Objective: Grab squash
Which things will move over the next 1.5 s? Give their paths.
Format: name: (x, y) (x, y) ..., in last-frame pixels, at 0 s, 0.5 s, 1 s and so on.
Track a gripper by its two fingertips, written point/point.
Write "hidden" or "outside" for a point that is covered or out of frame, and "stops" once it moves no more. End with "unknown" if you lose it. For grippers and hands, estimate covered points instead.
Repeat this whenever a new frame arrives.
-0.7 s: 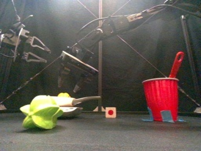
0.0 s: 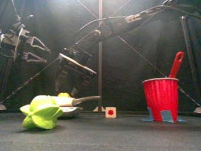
right gripper: (57, 91)/(72, 95) (55, 96)/(71, 99) (56, 97)/(70, 100) (57, 98)/(69, 101)

